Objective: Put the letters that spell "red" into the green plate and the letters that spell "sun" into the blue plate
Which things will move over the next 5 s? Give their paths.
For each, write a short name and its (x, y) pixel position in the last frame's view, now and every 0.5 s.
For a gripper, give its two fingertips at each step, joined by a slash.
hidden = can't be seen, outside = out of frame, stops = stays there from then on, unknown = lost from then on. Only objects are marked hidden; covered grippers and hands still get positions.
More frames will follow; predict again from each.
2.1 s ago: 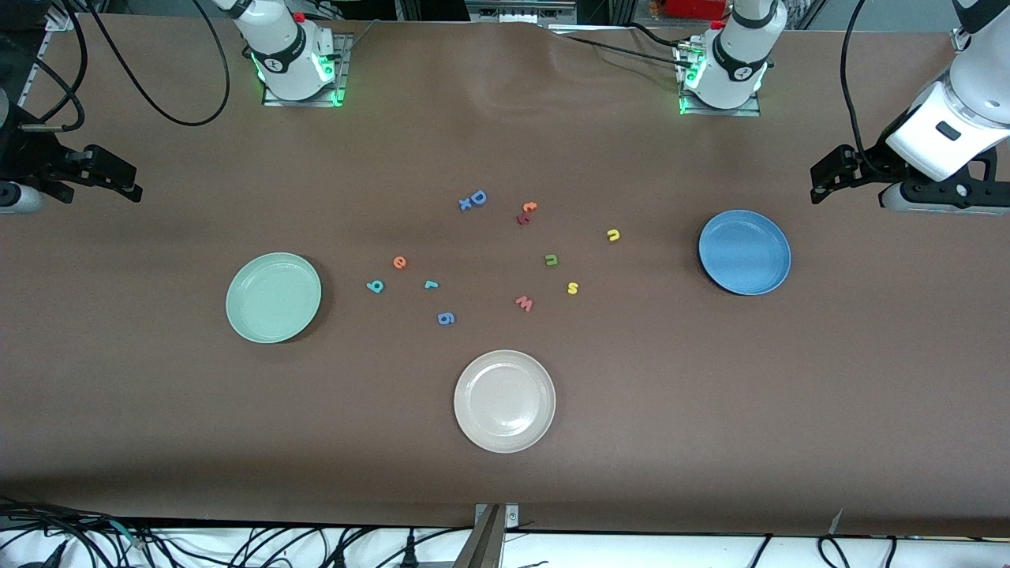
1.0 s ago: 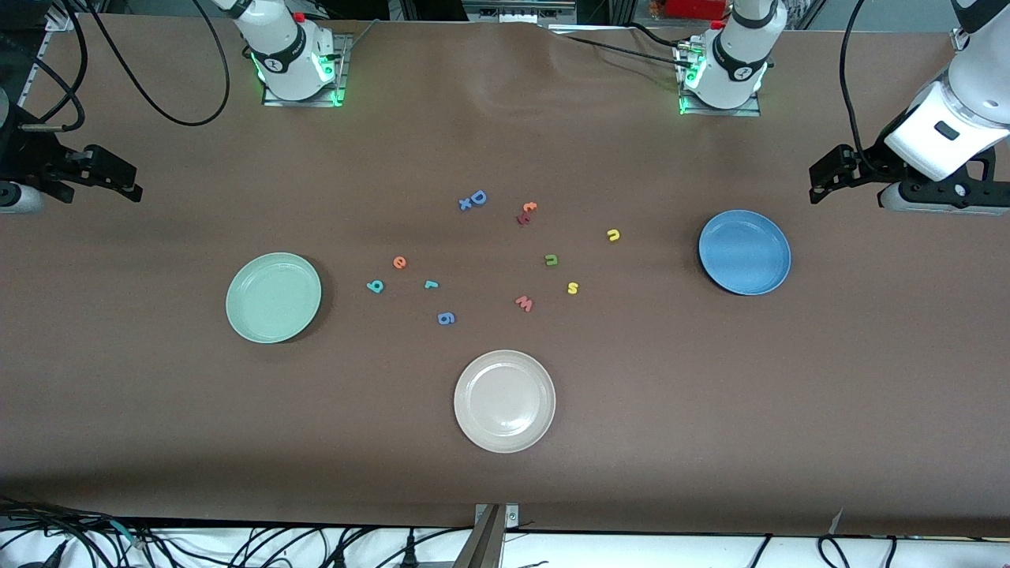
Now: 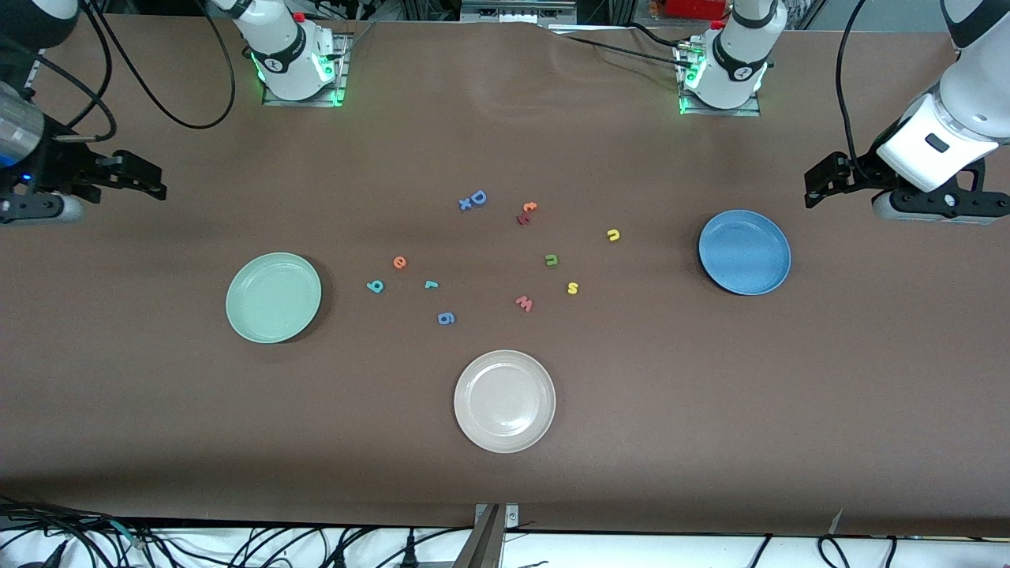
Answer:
robot's left gripper: (808, 202)/(868, 206) (768, 197)/(823, 203) (684, 210)/(732, 222) (661, 228)/(692, 263) (634, 237)/(657, 273) (611, 230)/(630, 264) (613, 221)/(629, 255) (608, 220)/(621, 254) stops
robot's right gripper: (102, 197)/(163, 195) (194, 222)/(249, 212) (290, 247)/(339, 248) (346, 258)/(387, 271) (380, 253)/(413, 270) (384, 256)/(406, 268) (386, 258)/(406, 268) (392, 260)/(406, 267) (395, 262)/(405, 267) (359, 269)/(370, 274) (282, 283)/(294, 285)

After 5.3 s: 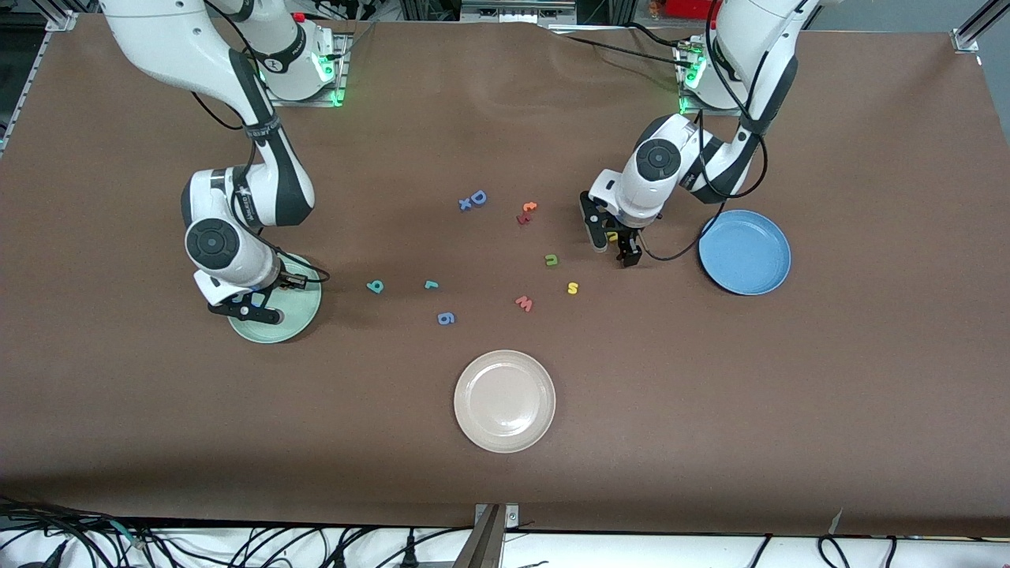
yellow letter u: (612, 235) (614, 240) (618, 245) hidden hidden hidden hidden hidden hidden (750, 248) (750, 248)
robot's left gripper: (610, 227)/(620, 257) (612, 237)/(618, 252) (616, 242)/(620, 254) (647, 254)/(653, 266) (711, 253)/(720, 265) (752, 248)/(763, 258) (743, 243)/(754, 252) (737, 238)/(759, 255) (691, 239)/(708, 258) (644, 241)/(661, 258) (609, 248)/(630, 261)
robot's right gripper: (276, 282)/(288, 285) (265, 281)/(298, 288) (304, 277)/(345, 284) (348, 278)/(381, 287) (359, 285)/(380, 291) (366, 286)/(387, 292) (368, 287)/(383, 292) (358, 291)/(374, 294) (309, 296)/(326, 298) (272, 302)/(289, 304) (277, 303)/(298, 305)

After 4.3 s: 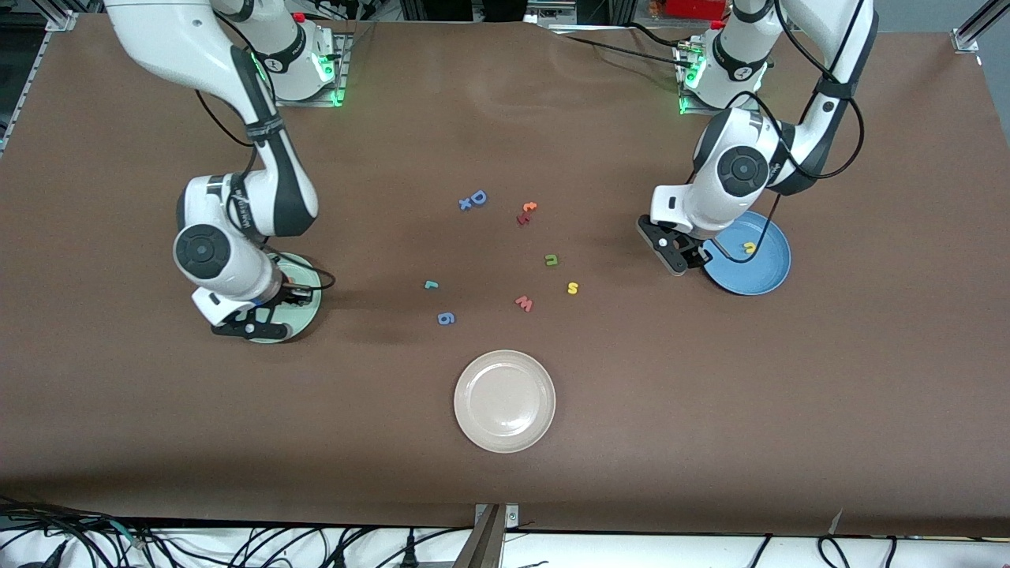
robot's left gripper: (660, 239)/(675, 259) (622, 242)/(642, 256) (586, 253)/(608, 263) (569, 264)/(592, 272) (563, 275)/(585, 282) (565, 277)/(587, 284) (569, 283)/(591, 290) (563, 283)/(585, 290) (562, 283)/(584, 290) stops
robot's right gripper: (279, 301)/(297, 302) (279, 303)/(296, 305) (268, 302)/(305, 305) (302, 294)/(343, 301) (377, 274)/(408, 287) (405, 273)/(434, 287) (412, 279)/(438, 292) (422, 280)/(439, 290) (425, 283)/(436, 289) (425, 283)/(435, 289) (394, 291)/(405, 296)

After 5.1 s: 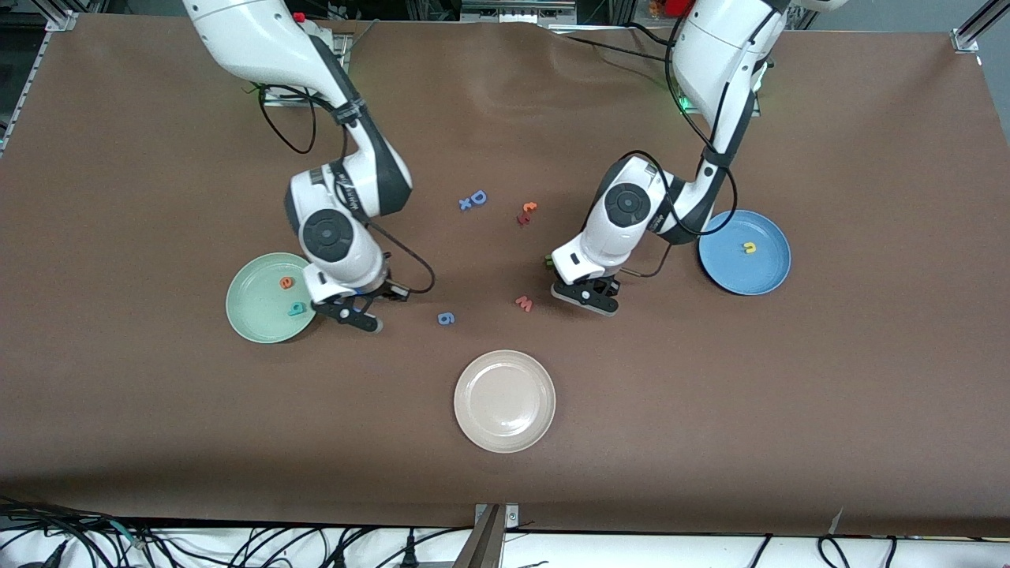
robot's left gripper: (571, 291)/(580, 294) (602, 307)/(611, 311) (668, 298)/(677, 303) (720, 270)/(728, 276) (731, 255)/(739, 261) (726, 251)/(744, 263) (647, 253)/(668, 264) (582, 239)/(606, 246) (566, 257)/(585, 272) (564, 259)/(571, 279) (548, 253)/(551, 272)
robot's right gripper: (382, 292)/(394, 296) (293, 302)/(305, 304) (240, 298)/(252, 298) (241, 298)/(267, 298) (225, 298)/(270, 295) (166, 272)/(221, 267) (95, 236)/(155, 234) (83, 192)/(146, 190) stops

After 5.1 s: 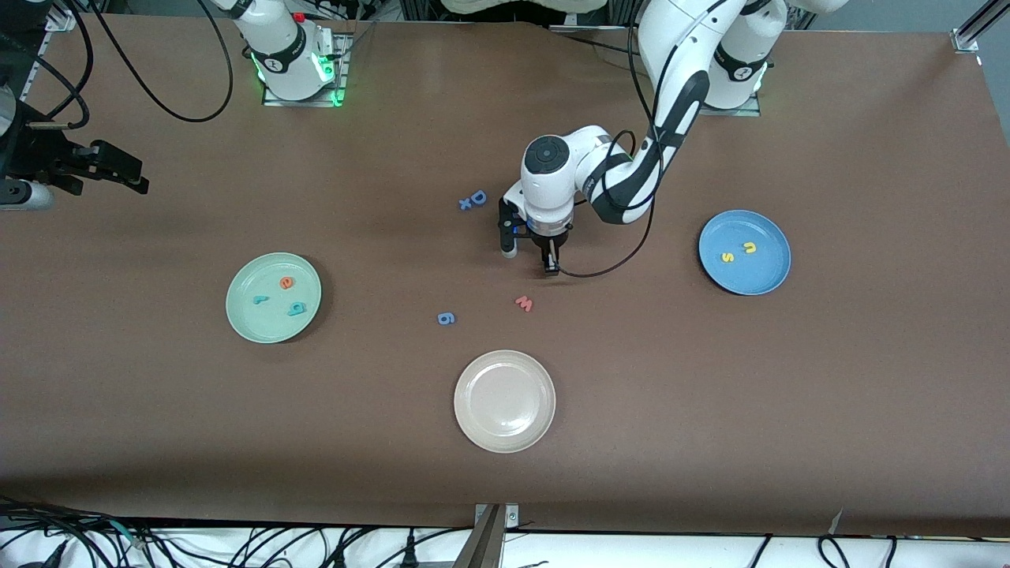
robot's left gripper: (549, 253)/(550, 271) (554, 253)/(556, 271) (554, 253)/(557, 270) (553, 251)/(555, 269) (552, 251)/(555, 268) (547, 250)/(550, 267) (547, 250)/(550, 266) (546, 254)/(548, 264) (575, 276)/(578, 286) (637, 282)/(644, 291) (704, 259)/(714, 266)

